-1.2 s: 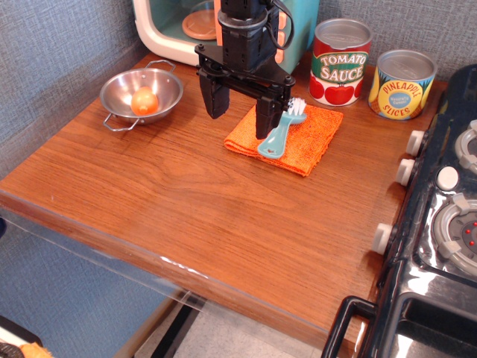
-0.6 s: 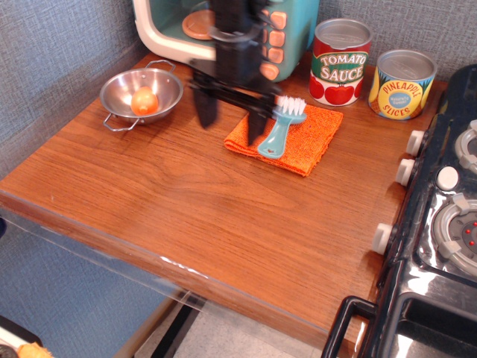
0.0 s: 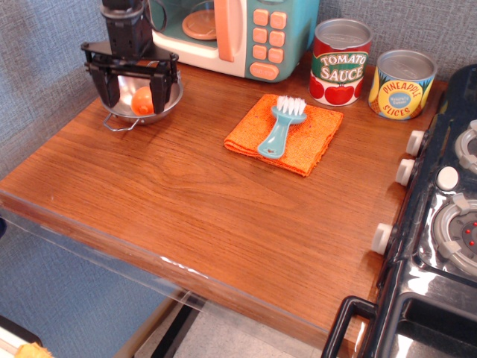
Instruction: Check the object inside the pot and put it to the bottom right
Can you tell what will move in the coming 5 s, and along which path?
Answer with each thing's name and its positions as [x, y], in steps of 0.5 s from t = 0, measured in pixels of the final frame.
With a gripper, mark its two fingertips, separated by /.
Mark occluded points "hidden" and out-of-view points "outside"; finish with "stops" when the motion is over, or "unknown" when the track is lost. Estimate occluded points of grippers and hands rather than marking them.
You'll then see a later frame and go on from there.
orange toy carrot: [145, 101] [144, 102] [142, 103] [157, 80] [200, 87] [296, 171] [328, 205] [339, 225] [318, 253] [314, 251] [315, 249]
black robot gripper: [111, 106]/[159, 113] [115, 110]/[160, 114] [121, 114]/[163, 113] [139, 89]/[175, 91] [183, 95]/[218, 104] [278, 176]/[314, 191] [308, 209]/[347, 226] [317, 229]/[359, 247] [293, 253]/[339, 277] [285, 225]/[339, 254] [285, 191]/[343, 222]

